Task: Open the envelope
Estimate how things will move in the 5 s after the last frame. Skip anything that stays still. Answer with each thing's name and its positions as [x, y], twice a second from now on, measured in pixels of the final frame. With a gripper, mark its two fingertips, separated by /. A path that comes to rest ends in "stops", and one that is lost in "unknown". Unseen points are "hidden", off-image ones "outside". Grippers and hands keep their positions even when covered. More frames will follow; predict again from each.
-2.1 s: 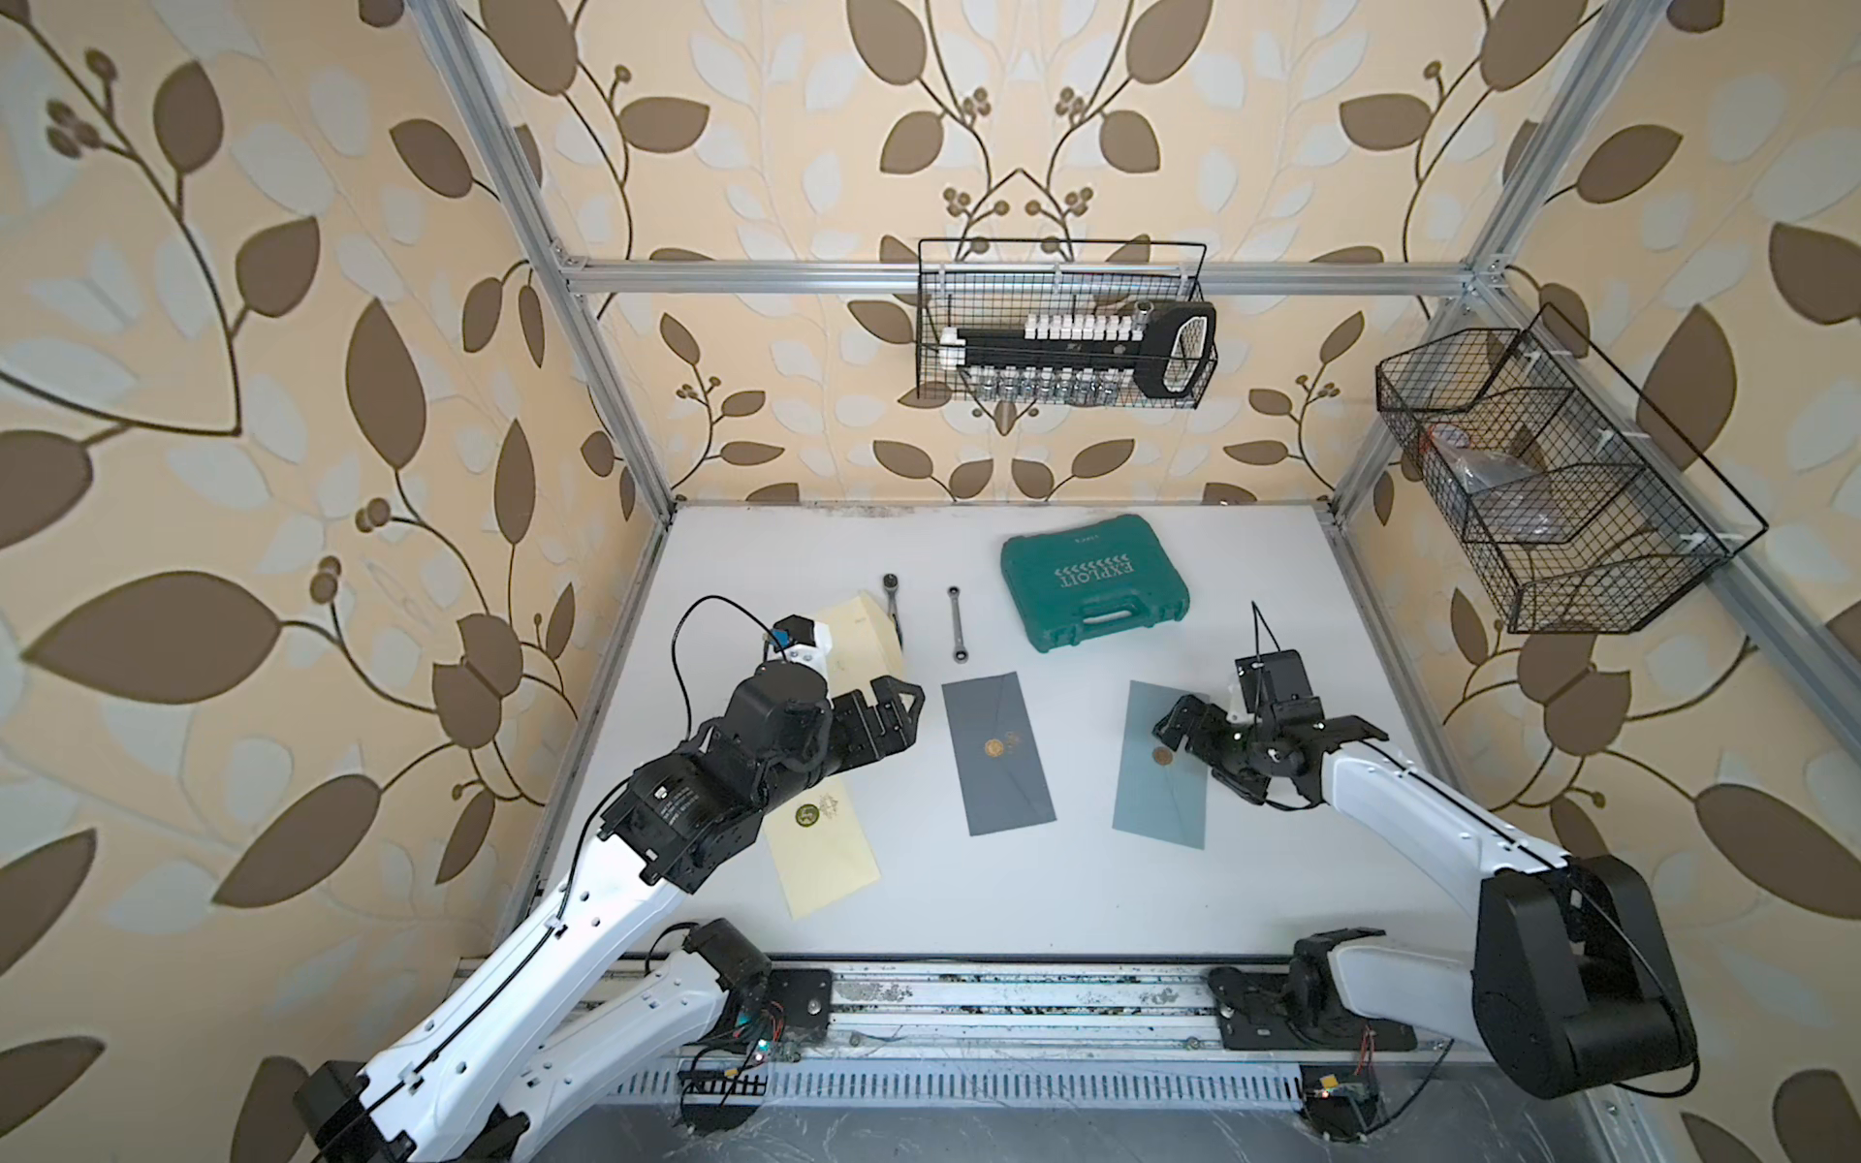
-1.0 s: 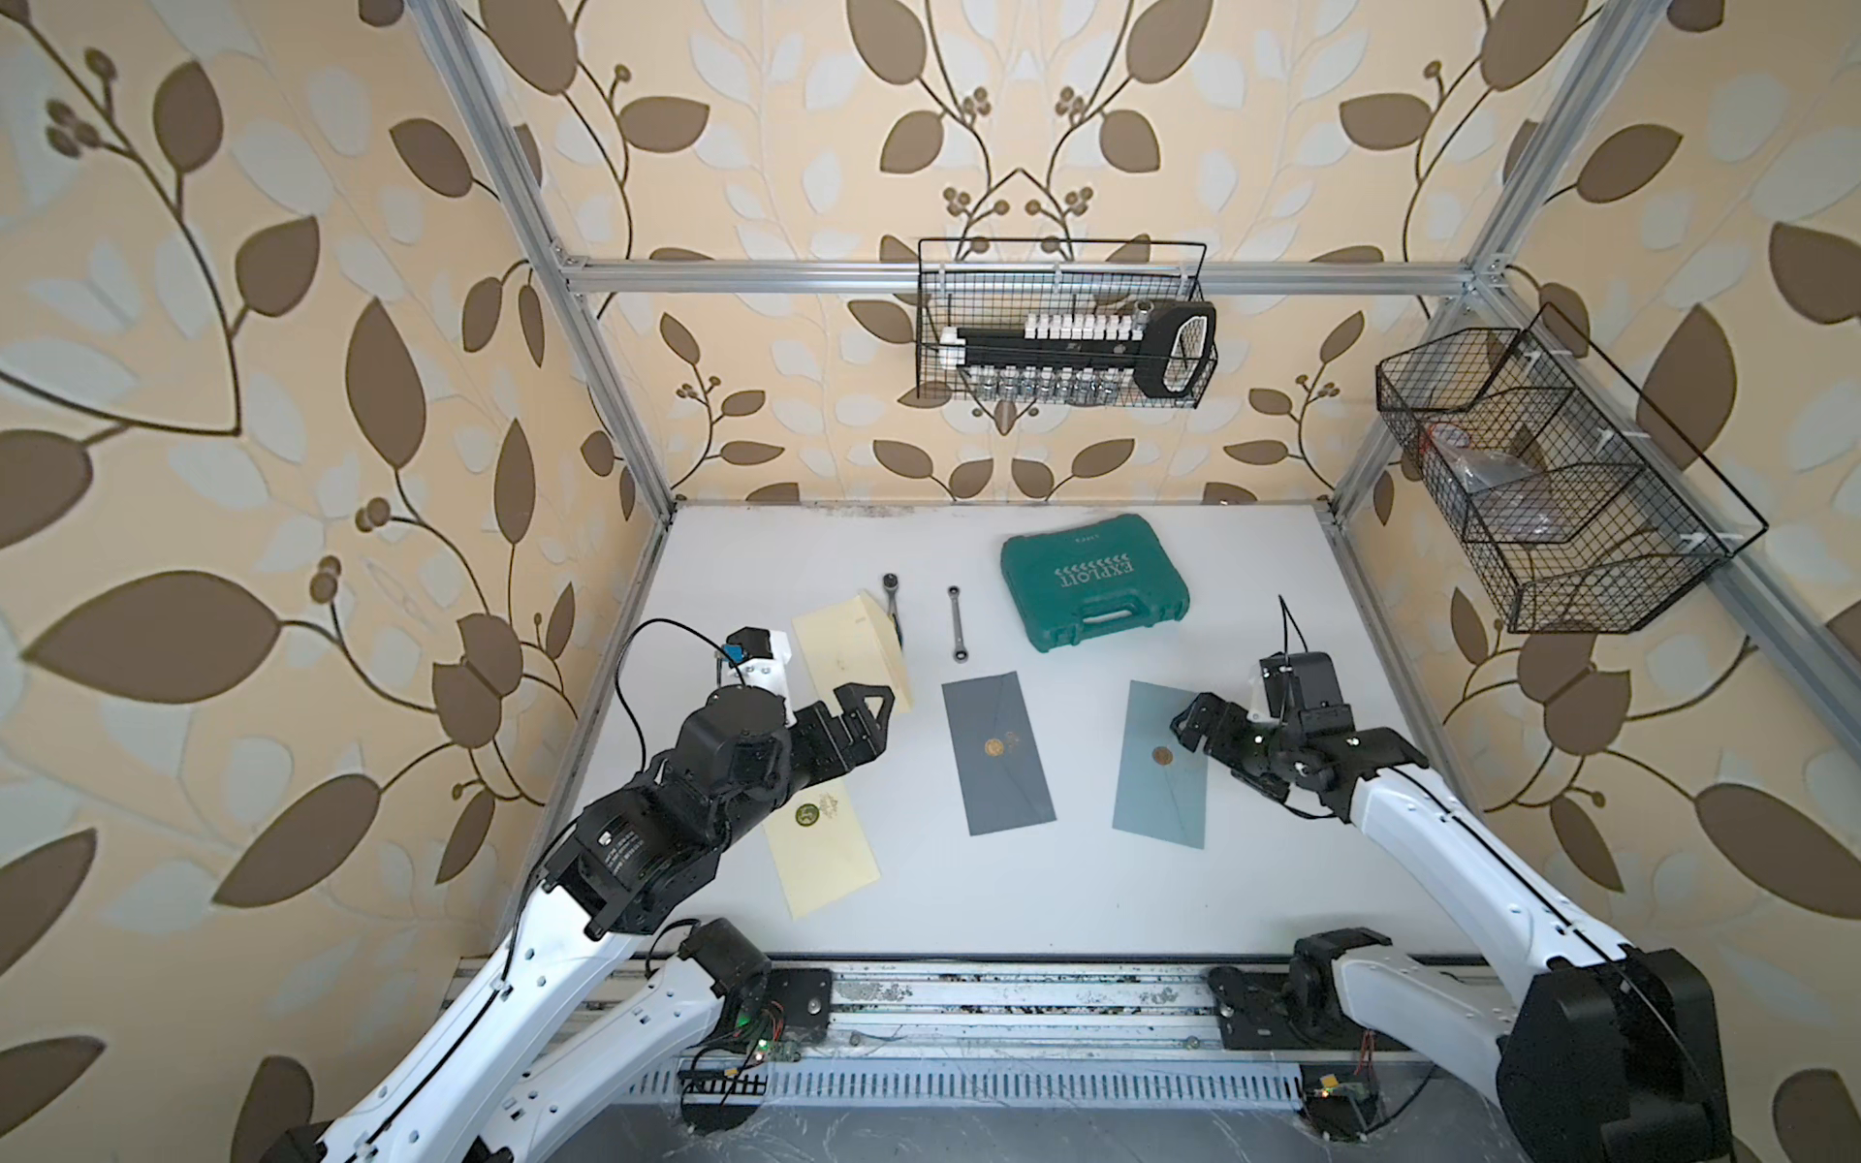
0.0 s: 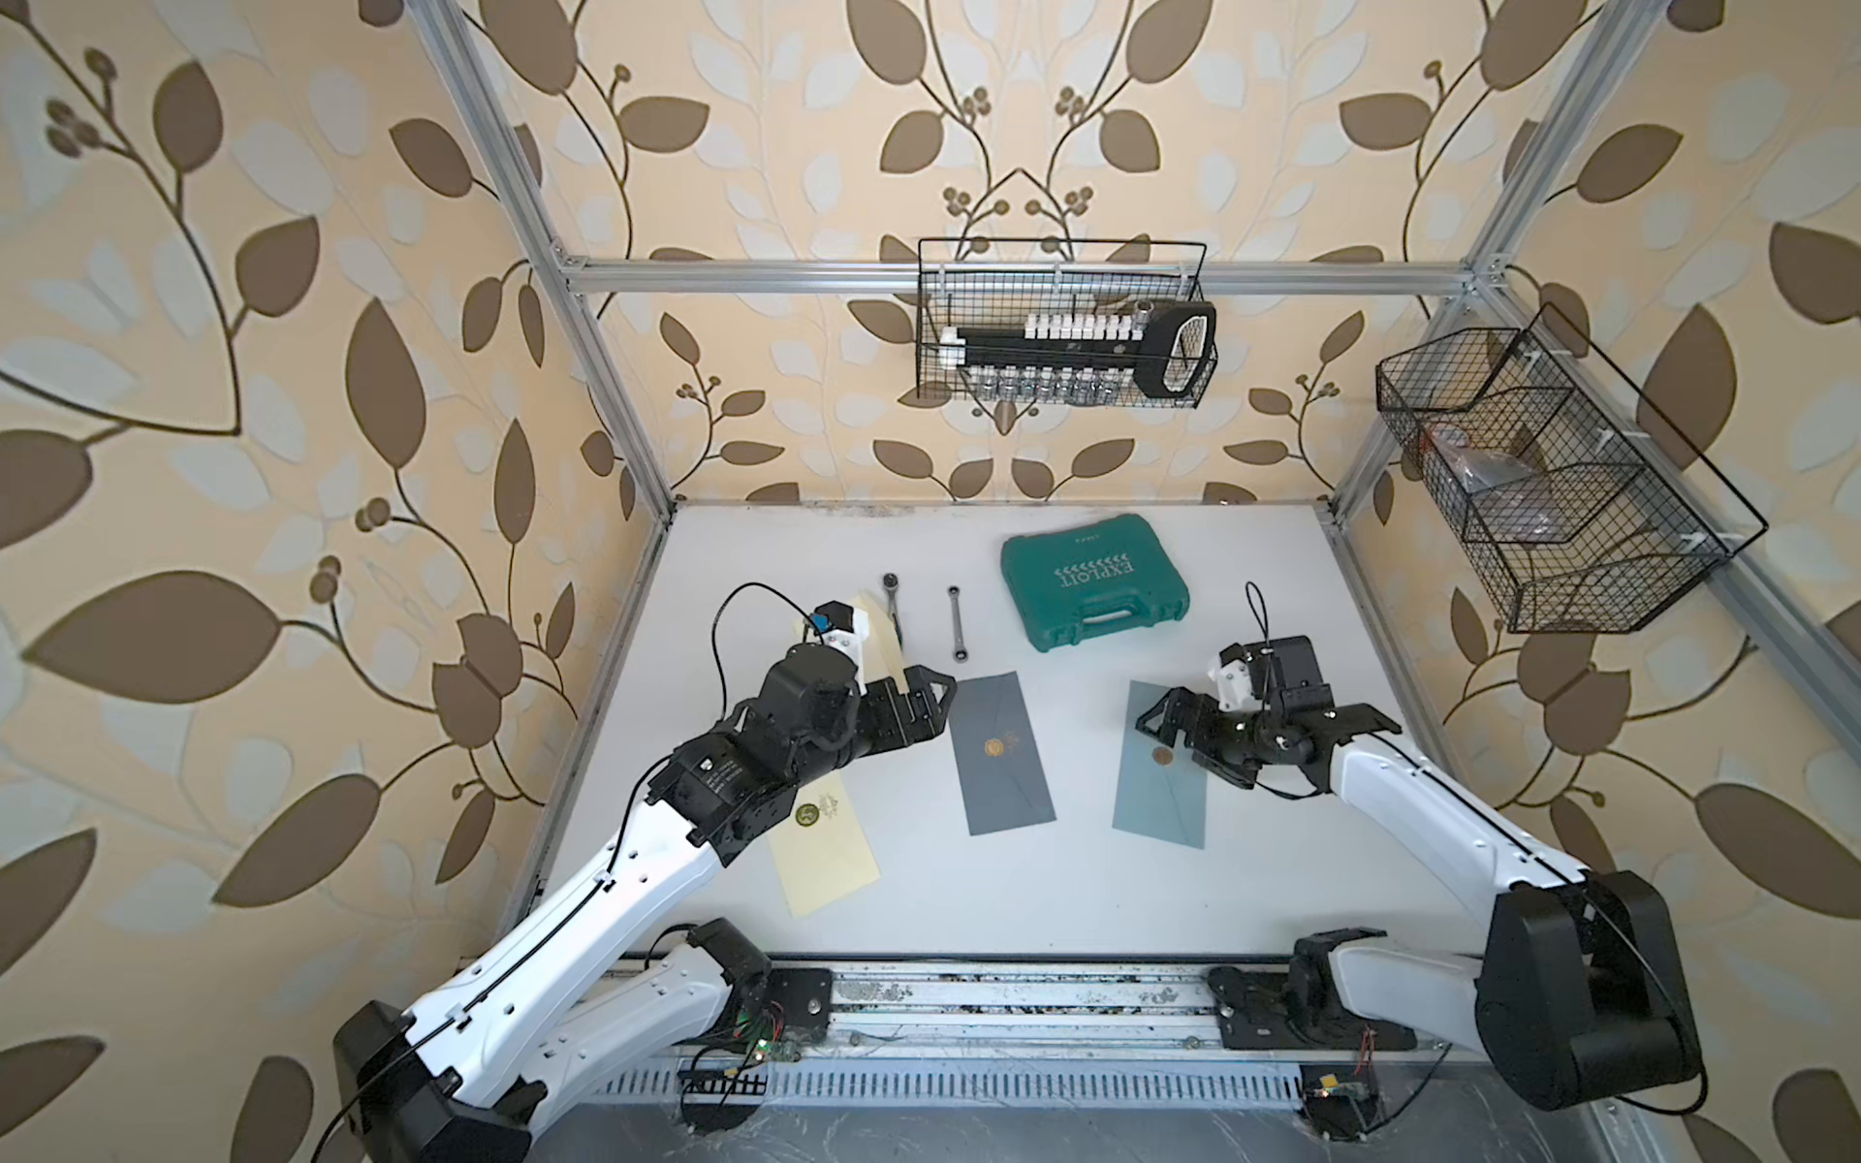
robot's left gripper: [888, 703]/[954, 685] [911, 717]/[975, 699] [963, 740]/[1029, 729] [1091, 743]/[1162, 748] [1135, 779]/[1193, 785] [1146, 783]/[1196, 786] [1146, 788]/[1186, 790] stops
robot's right gripper: [1138, 725]/[1190, 755] [1126, 744]/[1176, 776] [1114, 780]/[1161, 807] [1183, 767]/[1223, 801] [1186, 782]/[1216, 817] [1192, 781]/[1218, 815] [1186, 772]/[1204, 801] [1184, 772]/[1197, 796] stops

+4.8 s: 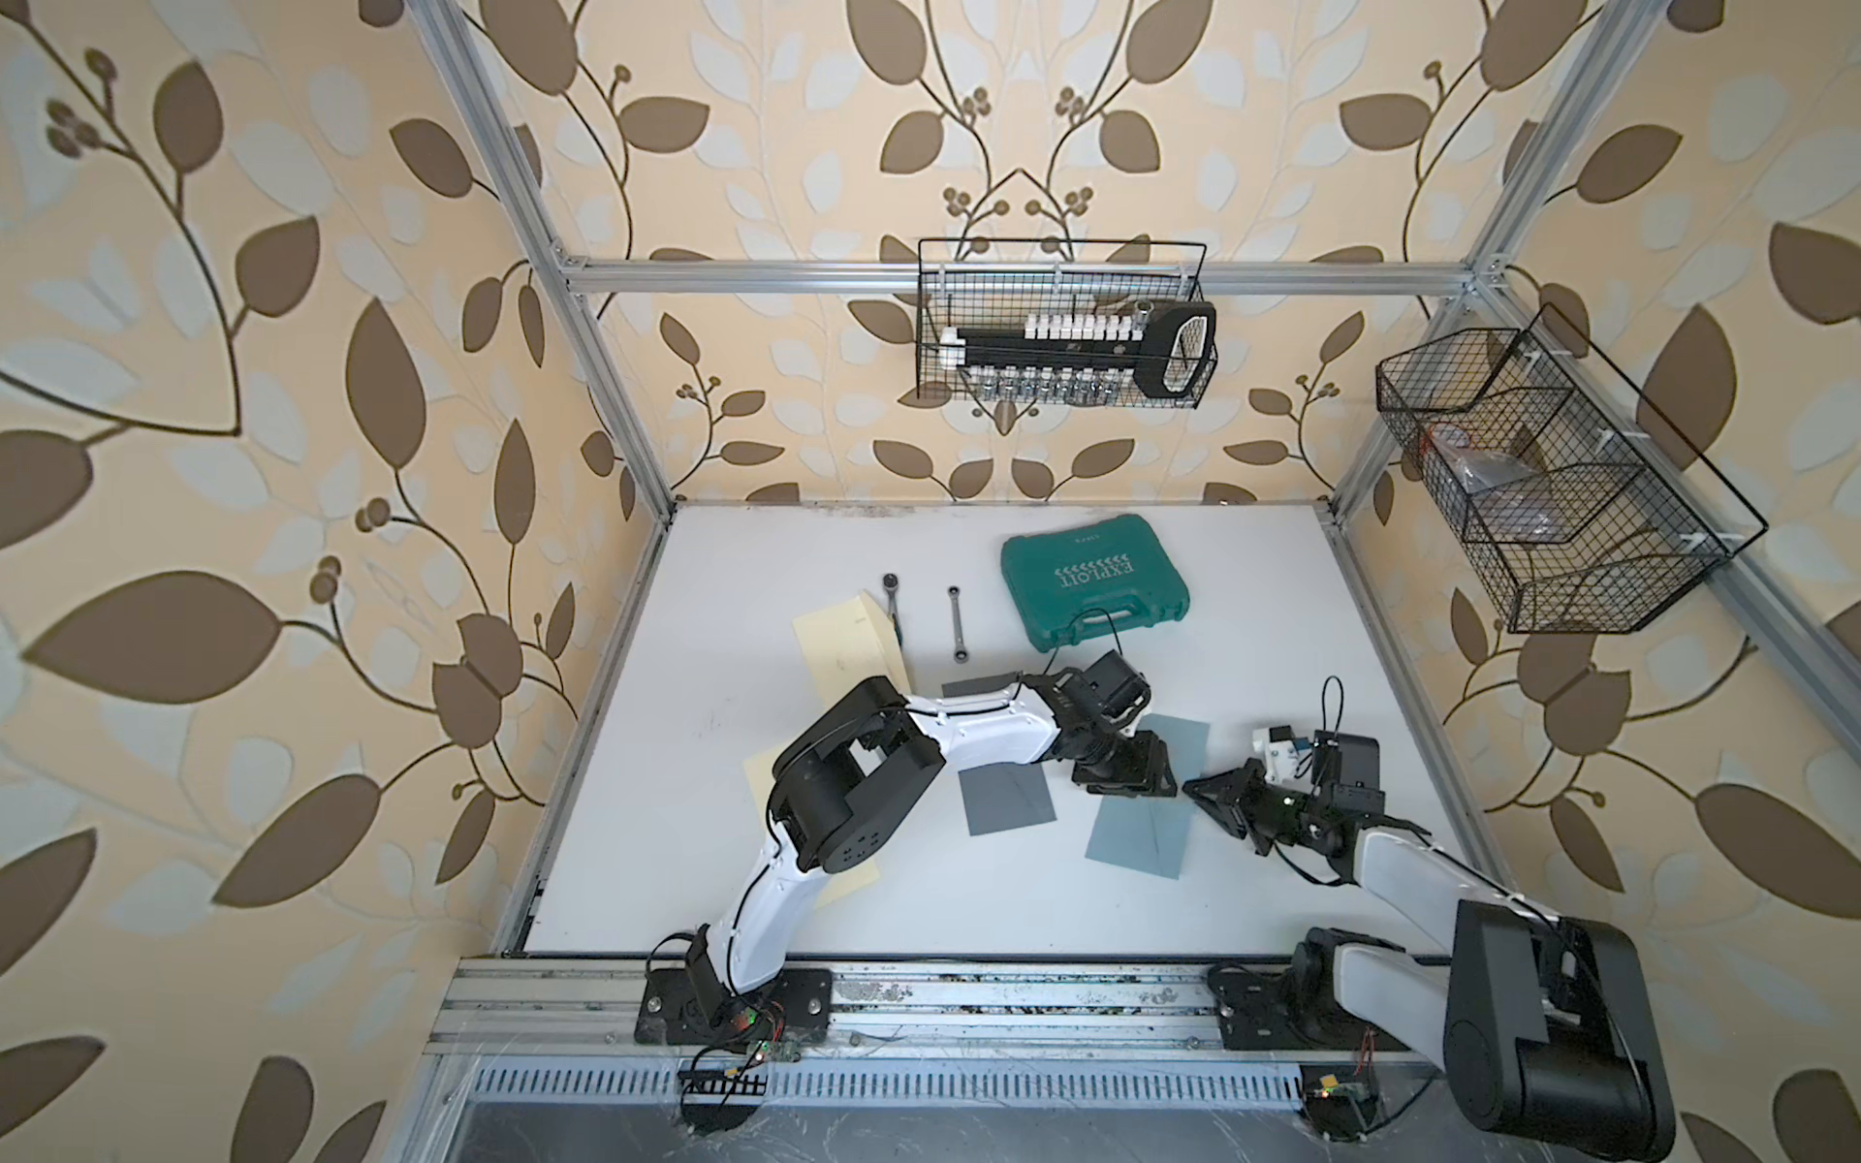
light blue envelope: [1149, 794] [1153, 784] [1158, 774] [1163, 765] [1132, 740] [1106, 715] [1096, 713] [1093, 716] [1091, 718] [1082, 721] [1074, 726]
robot's left gripper: [1142, 793]/[1178, 793] [1130, 784]/[1171, 787] [1119, 777]/[1163, 781] [1103, 758]/[1148, 762] [1059, 713]/[1105, 707] [1052, 678]/[1093, 664] [1070, 670]/[1096, 660] [1072, 674]/[1087, 668] [1077, 675]/[1078, 675] [1072, 673]/[1073, 673] [1065, 688]/[1067, 687]
robot's right gripper: [1185, 787]/[1187, 791] [1189, 786]/[1190, 787] [1191, 783]/[1192, 784] [1199, 755]/[1200, 756] [1172, 729]/[1173, 730] [1138, 700]/[1139, 700] [1131, 700]/[1132, 700] [1130, 702]/[1131, 702] [1129, 703]/[1130, 703] [1128, 707]/[1135, 710] [1136, 698]/[1155, 706]

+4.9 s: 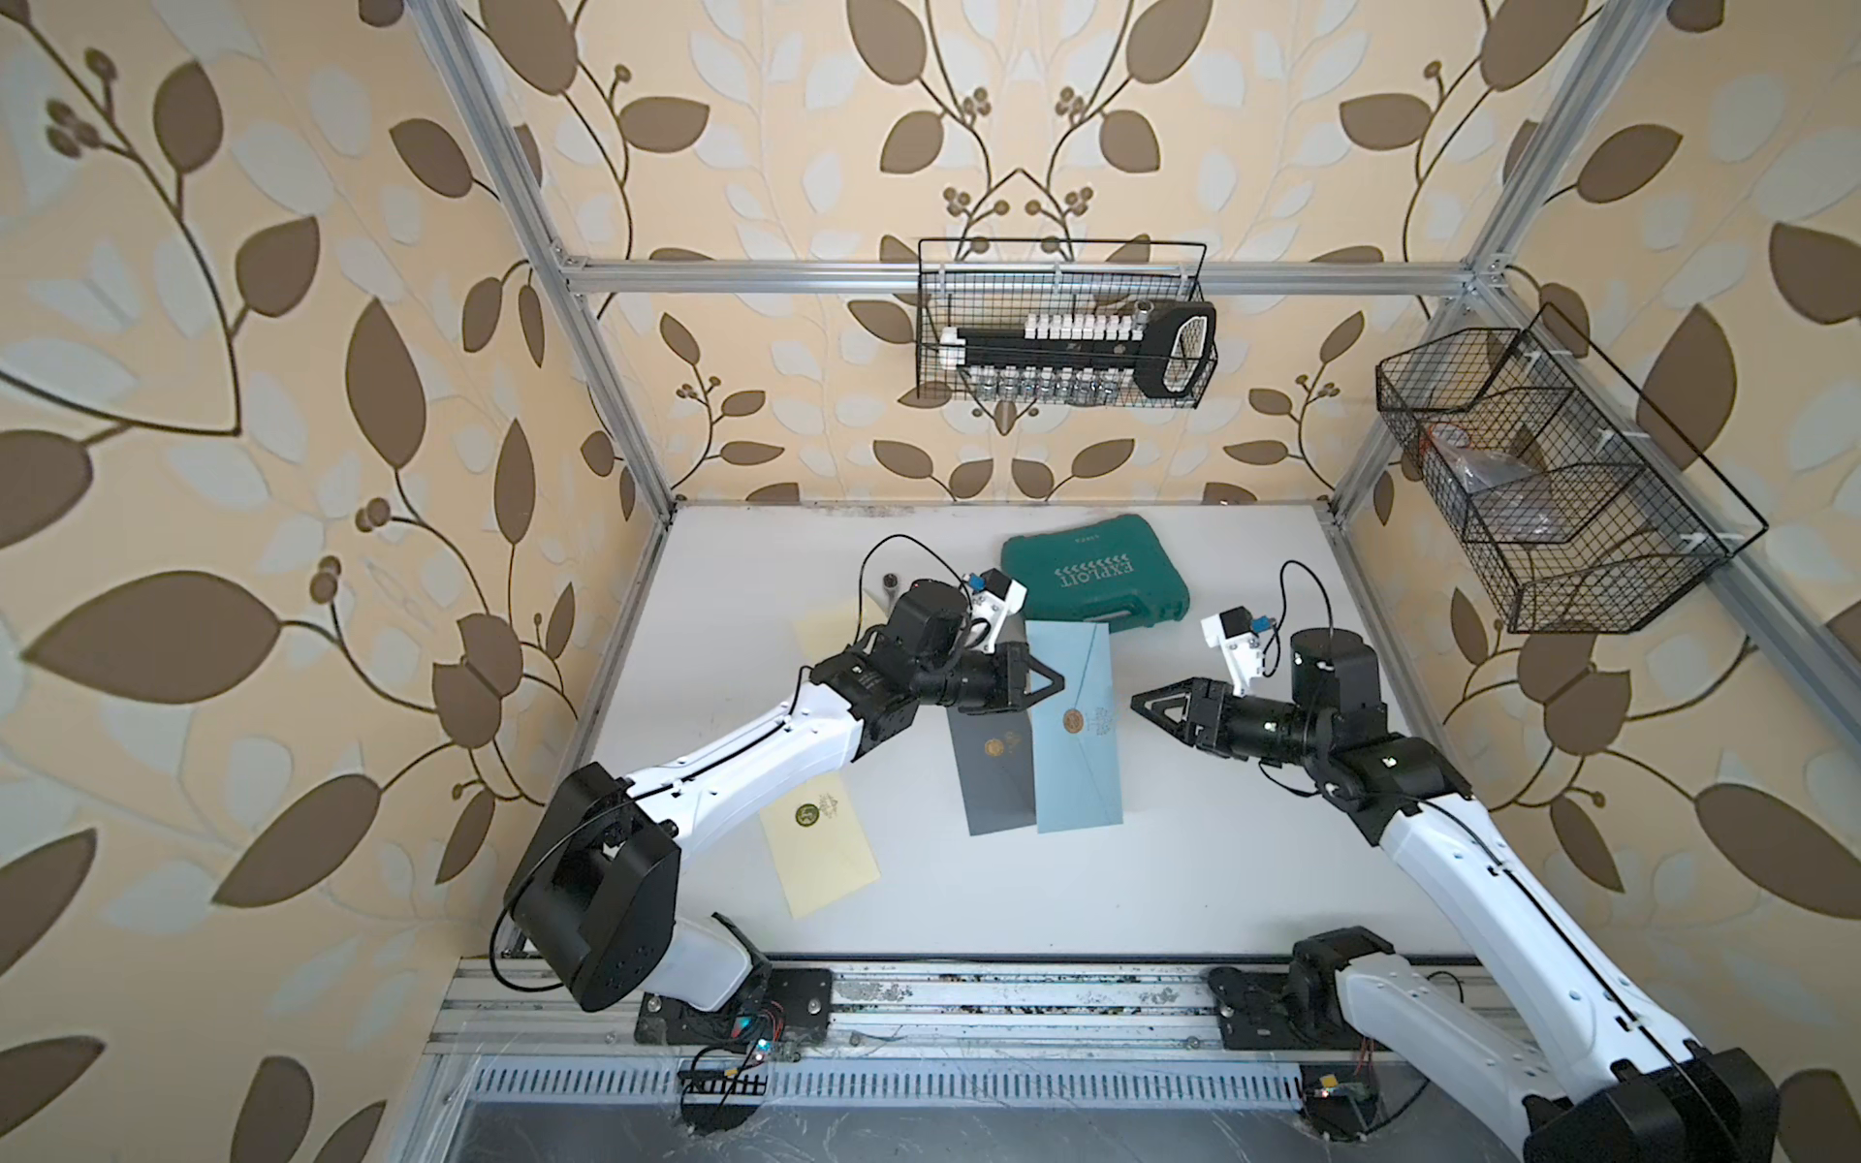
robot's left gripper: [1062, 684]/[1064, 684] [1091, 706]/[1093, 707] [1081, 712]/[1083, 713] [1086, 709]/[1087, 710] [1087, 707]/[1089, 708] [1085, 714]/[1086, 716] stops
robot's right gripper: [1133, 702]/[1151, 710] [1137, 702]/[1164, 709] [1124, 703]/[1158, 709] [1107, 701]/[1149, 714] [1103, 703]/[1146, 722] [1104, 703]/[1146, 721] [1103, 711]/[1137, 725] [1100, 716]/[1127, 727] [1099, 717]/[1124, 727] stops

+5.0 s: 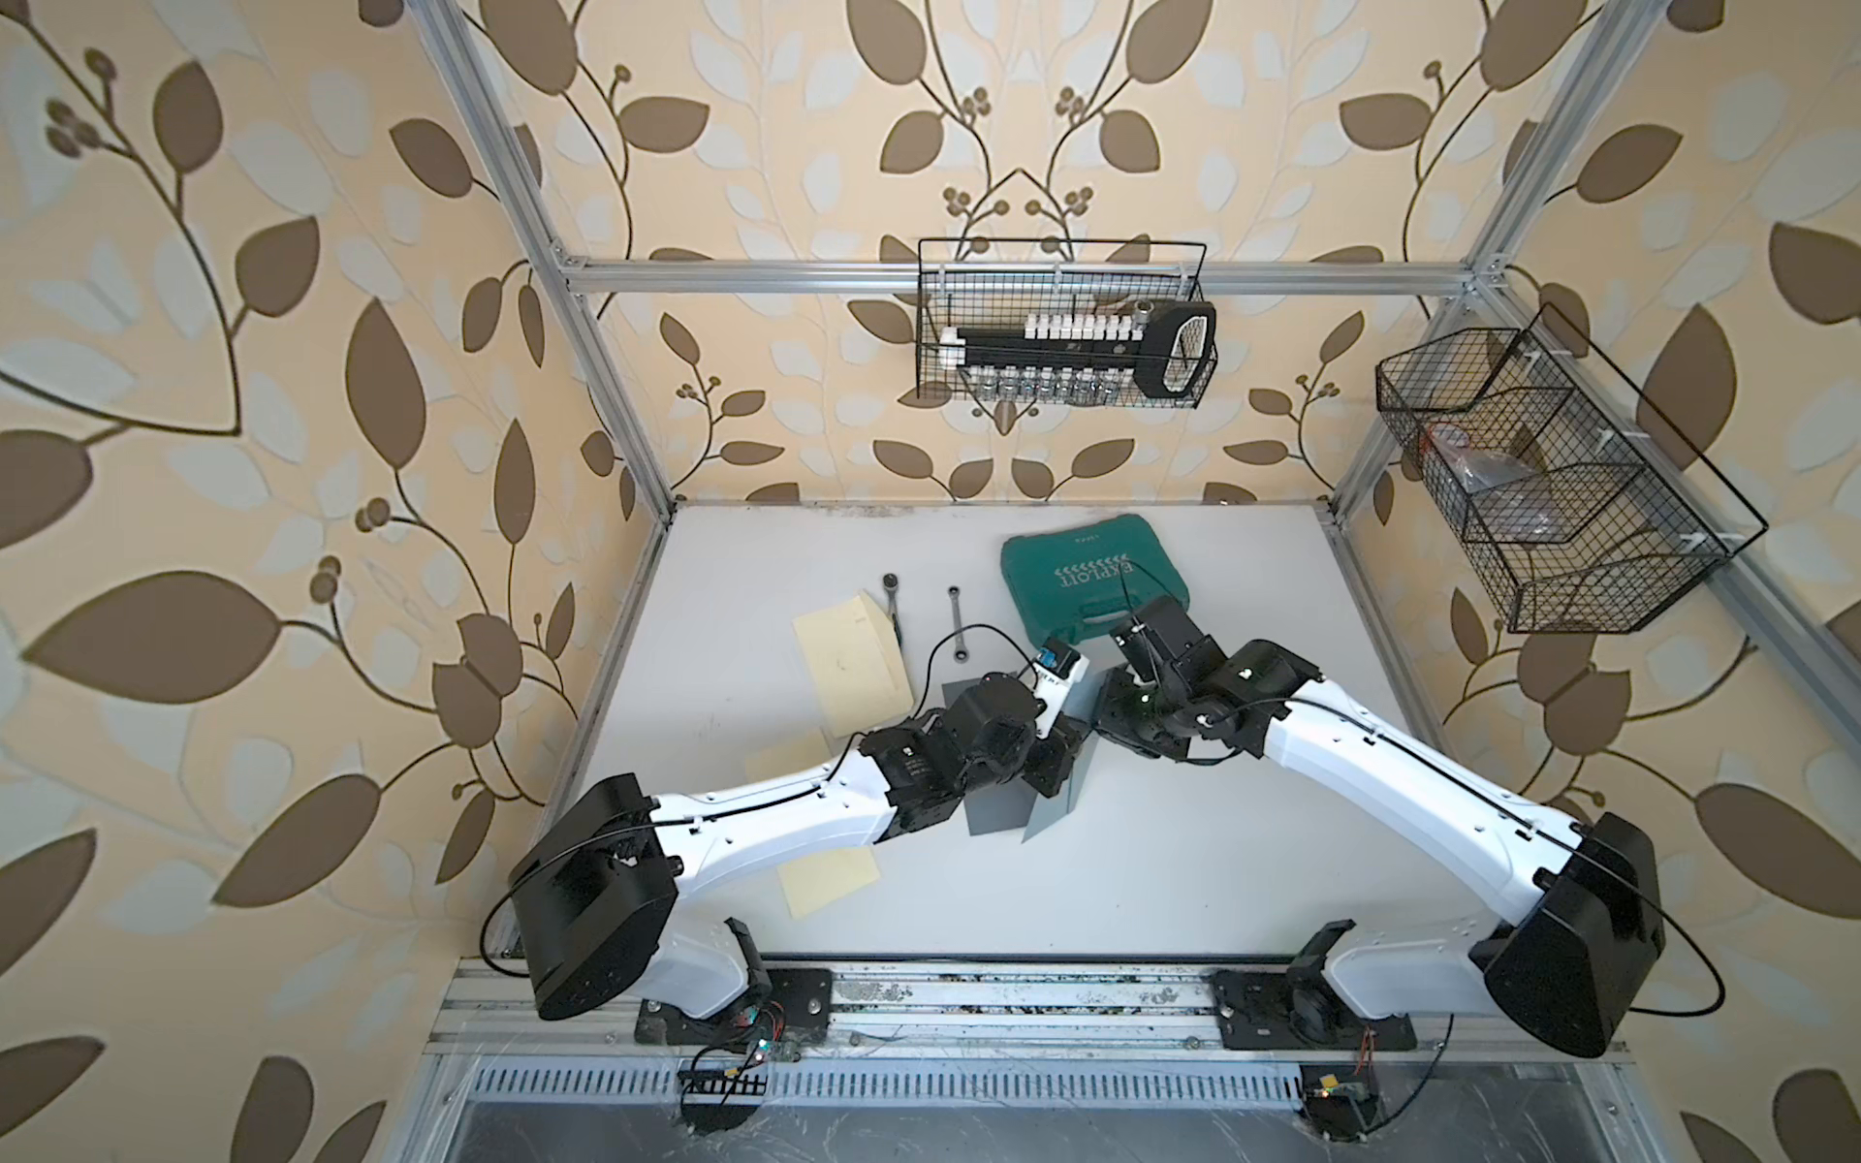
robot's right gripper: [1094, 723]/[1110, 730] [1095, 726]/[1106, 731] [1096, 733]/[1104, 737] [1108, 735]/[1115, 739] [1116, 736]/[1124, 739] [1122, 739]/[1130, 742] [1125, 739]/[1131, 742] [1126, 739]/[1133, 742] [1127, 738]/[1133, 741] [1126, 739]/[1131, 742] [1161, 736]/[1181, 745]

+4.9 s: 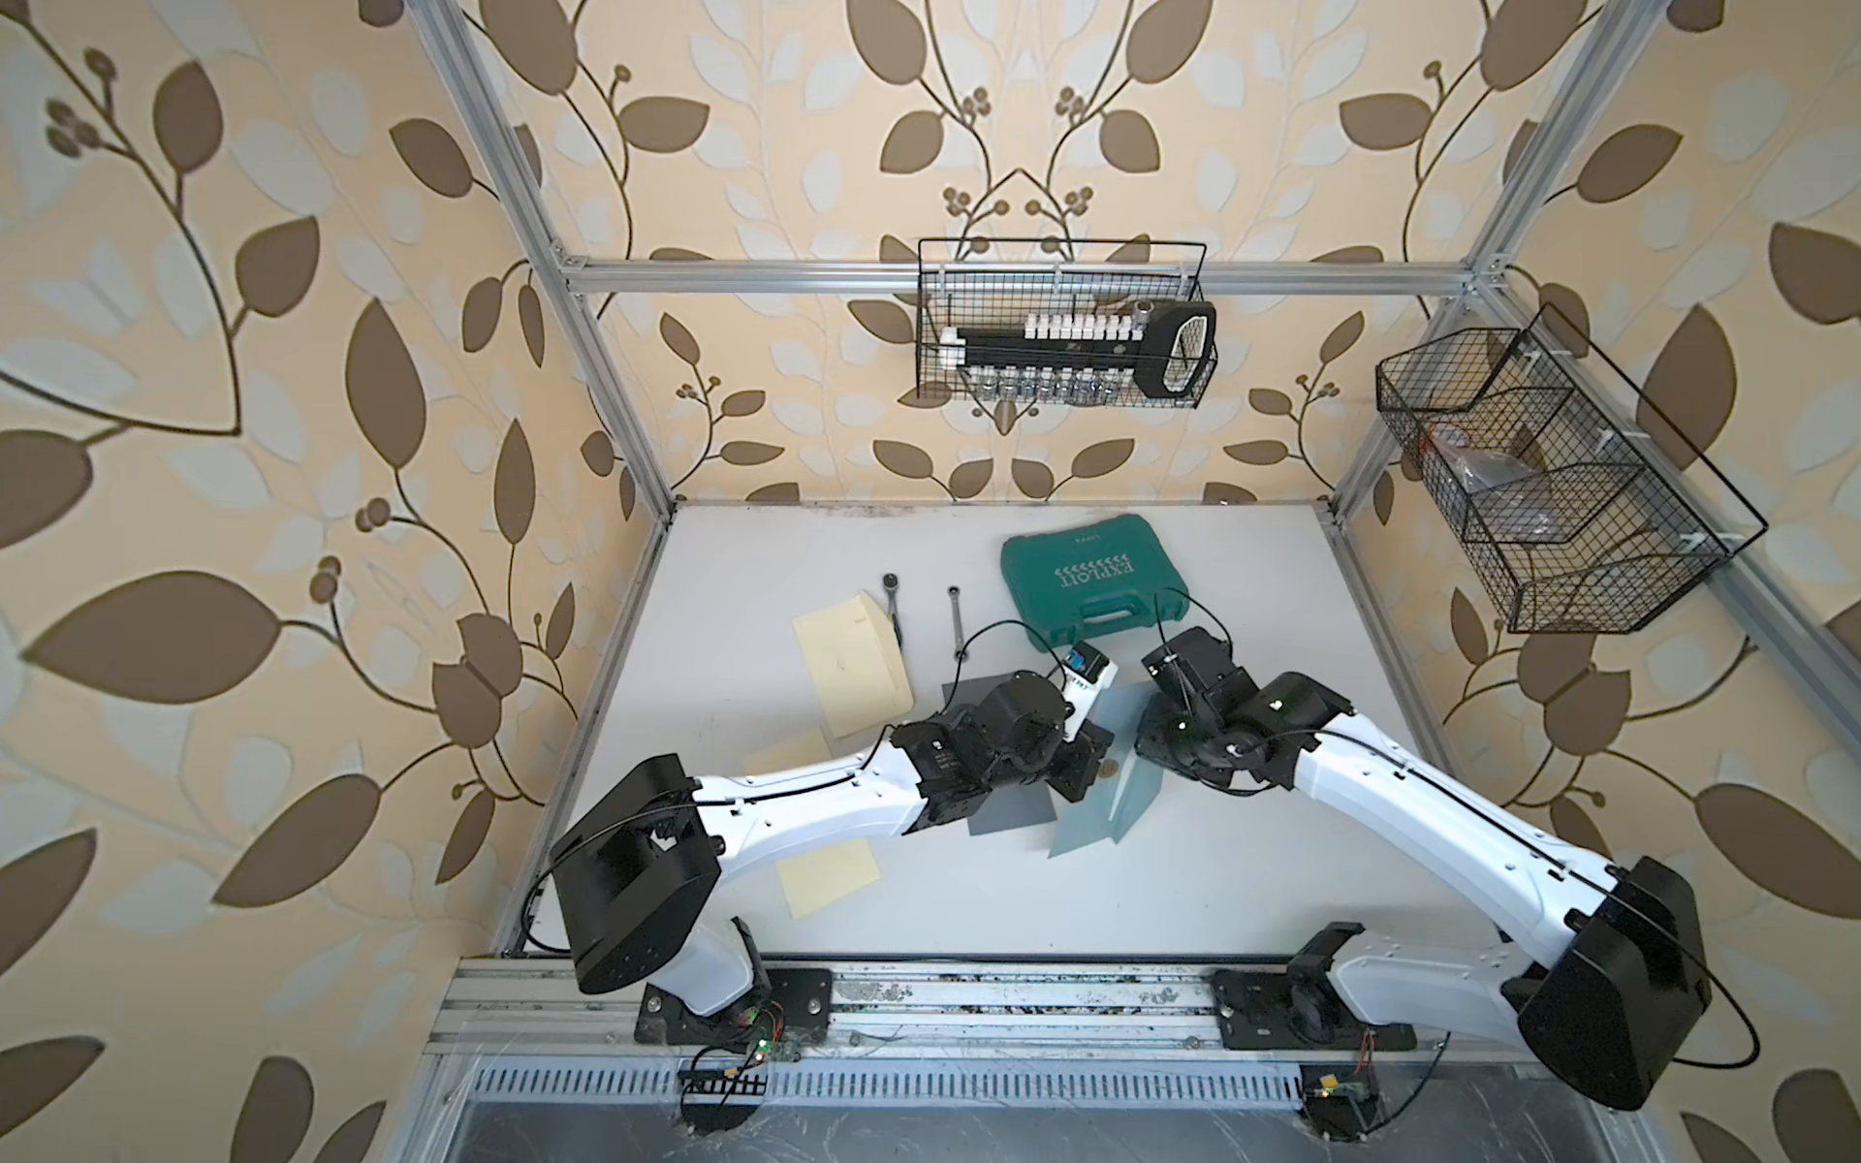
light blue envelope: [1105, 759] [1074, 711] [1060, 679] [1058, 666] stops
robot's left gripper: [1110, 738]/[1111, 740] [1082, 708]/[1083, 709] [1042, 634]/[1043, 634] stops
robot's right gripper: [1152, 743]/[1162, 747] [1165, 730]/[1209, 746] [1117, 725]/[1156, 729] [1114, 718]/[1151, 721] [1109, 715]/[1143, 715] [1104, 708]/[1121, 712] [1118, 697]/[1124, 703] [1123, 697]/[1132, 707] [1118, 691]/[1121, 697] [1128, 686]/[1129, 694] [1114, 697]/[1115, 702]

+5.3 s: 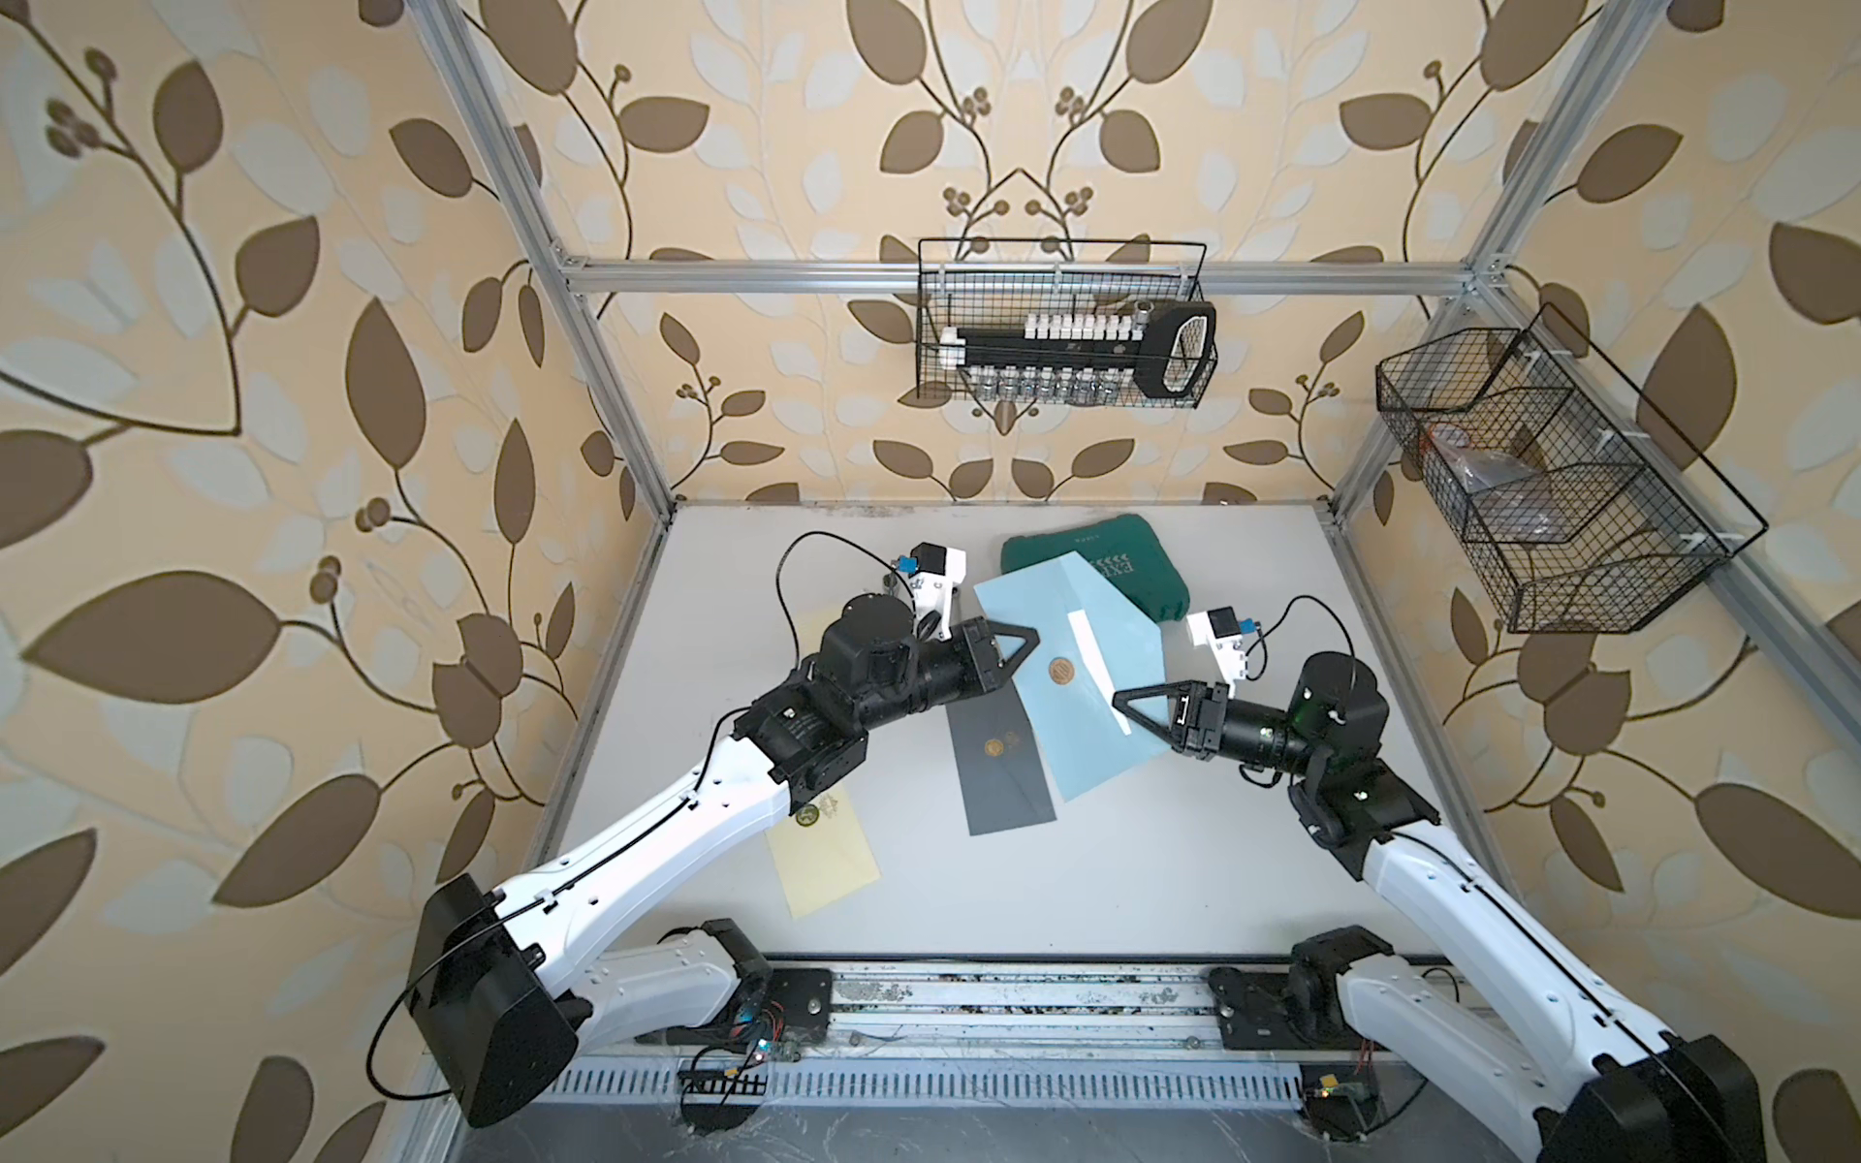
light blue envelope: [1070, 675] [1120, 705] [1171, 735] stops
robot's left gripper: [1033, 639]/[1038, 637] [990, 665]/[1038, 649] [961, 666]/[1022, 650] [958, 669]/[1020, 653] [958, 672]/[1020, 657] [921, 708]/[980, 675] [918, 746]/[975, 706] [929, 769]/[986, 729] [930, 770]/[986, 730] [931, 773]/[989, 733] [945, 784]/[1000, 745]
robot's right gripper: [1114, 701]/[1115, 702] [1151, 703]/[1152, 704] [1210, 752]/[1211, 753] [1217, 754]/[1239, 774] [1222, 717]/[1250, 745] [1130, 702]/[1159, 724] [1013, 757]/[1060, 764] [1011, 780]/[1065, 790] [1005, 779]/[1057, 792] [990, 796]/[1036, 809] [1018, 778]/[1070, 794]

